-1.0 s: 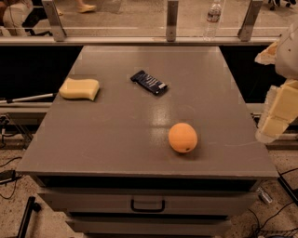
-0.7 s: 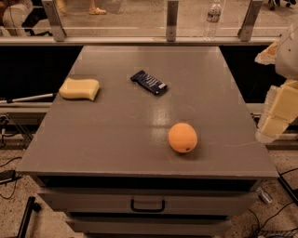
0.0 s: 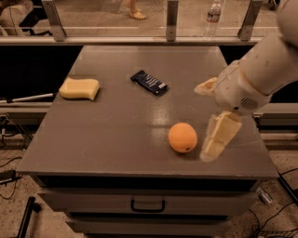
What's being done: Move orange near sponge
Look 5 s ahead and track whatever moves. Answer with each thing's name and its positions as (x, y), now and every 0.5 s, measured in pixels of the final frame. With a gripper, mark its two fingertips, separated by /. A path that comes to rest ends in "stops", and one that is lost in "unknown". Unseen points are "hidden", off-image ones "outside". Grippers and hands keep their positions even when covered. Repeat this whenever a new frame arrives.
orange: (183, 138) (183, 138) (183, 138) (183, 140) (182, 139) (180, 137) (176, 132) (166, 111) (149, 92) (132, 78) (123, 68)
robot gripper: (205, 159)/(196, 91) (189, 169)/(175, 108) (183, 162)/(172, 116) (177, 155)/(171, 126) (176, 154)/(170, 126) (174, 152)/(168, 123) (169, 146)/(165, 118) (159, 127)/(156, 97) (142, 106)/(141, 77) (124, 90)/(123, 63) (115, 77)/(115, 54)

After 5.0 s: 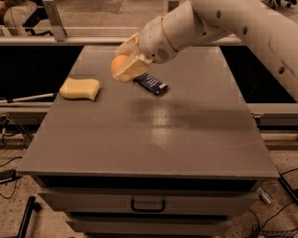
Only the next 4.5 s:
orange: (123, 68) (121, 70) (114, 80) (113, 88) (111, 91) (109, 92) (108, 94) (102, 95) stops
robot gripper: (115, 77)/(115, 54) (113, 78)/(114, 56) (106, 86)/(109, 66) (104, 93)/(107, 74) (103, 96)/(106, 77) (101, 97)/(104, 79) (99, 99)/(103, 80) (103, 110)/(113, 68) (104, 110)/(113, 66) (116, 101)/(121, 53)

